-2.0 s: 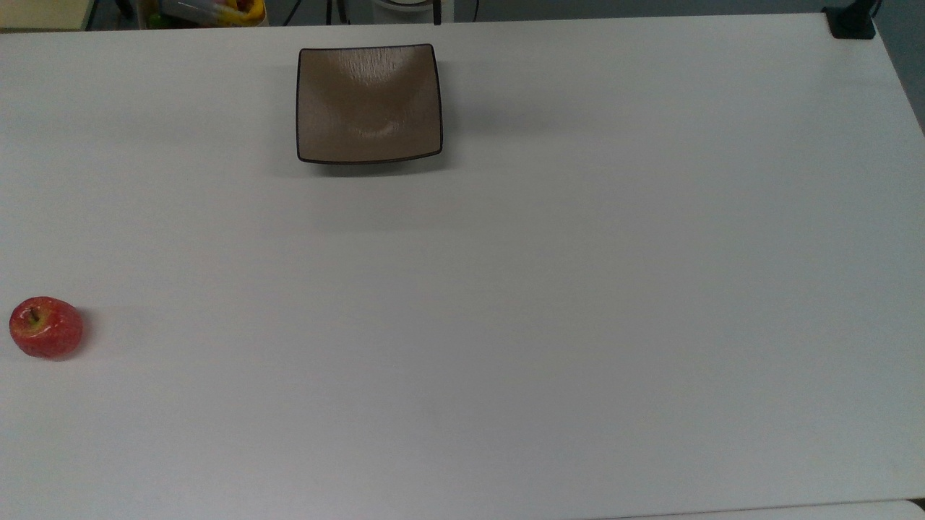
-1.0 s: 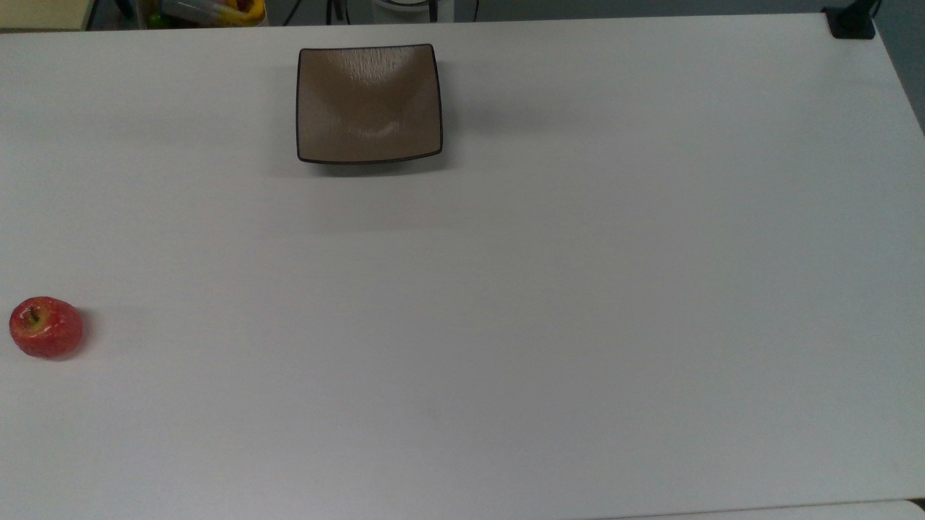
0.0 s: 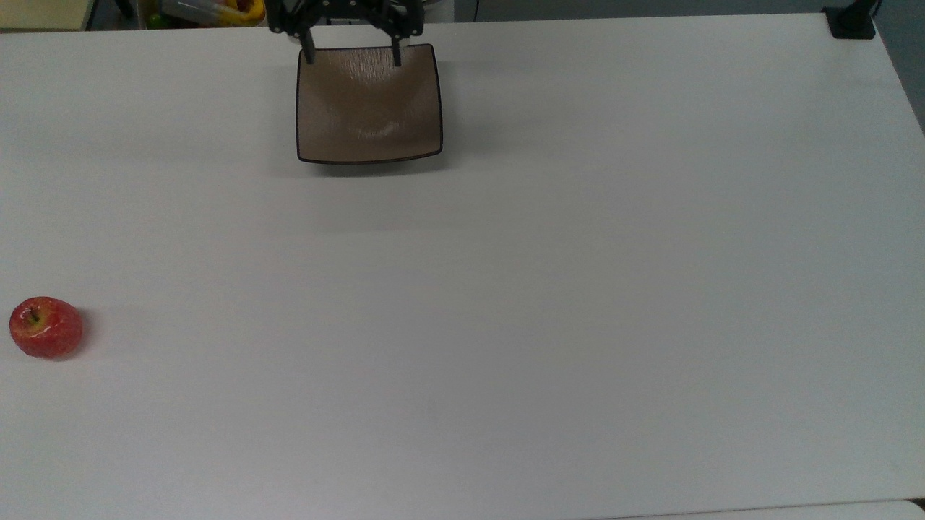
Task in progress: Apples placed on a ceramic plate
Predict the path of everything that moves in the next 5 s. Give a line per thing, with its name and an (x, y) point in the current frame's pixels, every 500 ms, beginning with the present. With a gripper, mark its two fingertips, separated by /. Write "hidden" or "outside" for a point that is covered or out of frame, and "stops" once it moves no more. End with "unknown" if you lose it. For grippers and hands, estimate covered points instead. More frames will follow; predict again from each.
red apple: (46, 328) (46, 328) (46, 328) (46, 328) (46, 328) (46, 328) (46, 328) (46, 328) (42, 329) (22, 321) (34, 286)
gripper: (315, 57)/(395, 59) (203, 115)/(287, 120) (101, 204)/(181, 218) (32, 254)/(105, 277) (13, 285)/(80, 312) outside/(56, 328) (3, 308)/(67, 336) (3, 306)/(65, 334) (11, 316)/(58, 336) outside/(48, 334) outside/(43, 293)

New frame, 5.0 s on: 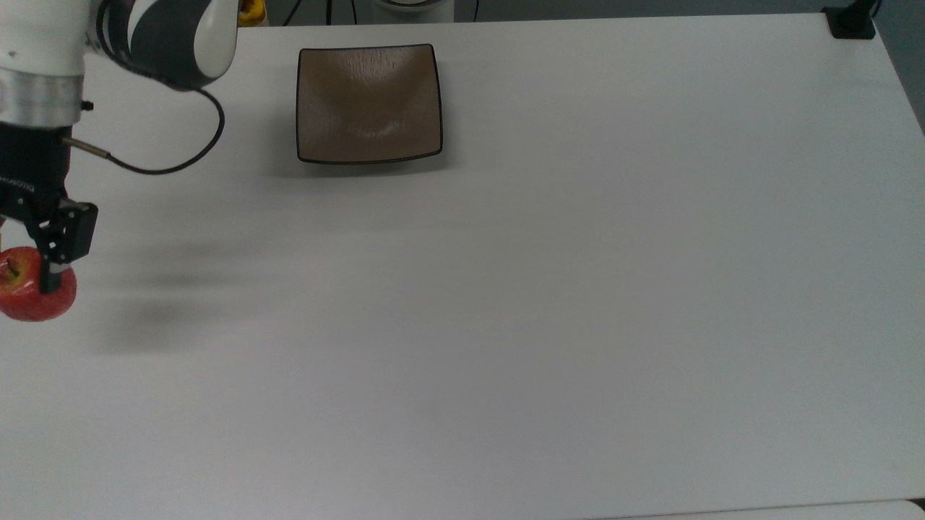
red apple: (35, 285) (144, 185) (294, 99) (360, 66) (378, 74) (377, 96) (376, 110) (374, 112) (374, 96) stops
gripper: outside/(45, 290) (105, 173)/(161, 185) (260, 97)/(316, 96) (337, 71)/(386, 61) (358, 84)/(402, 70) (359, 106)/(401, 92) (357, 119)/(397, 105) (352, 119)/(401, 102) (348, 112)/(405, 91) (340, 46)/(410, 33) outside

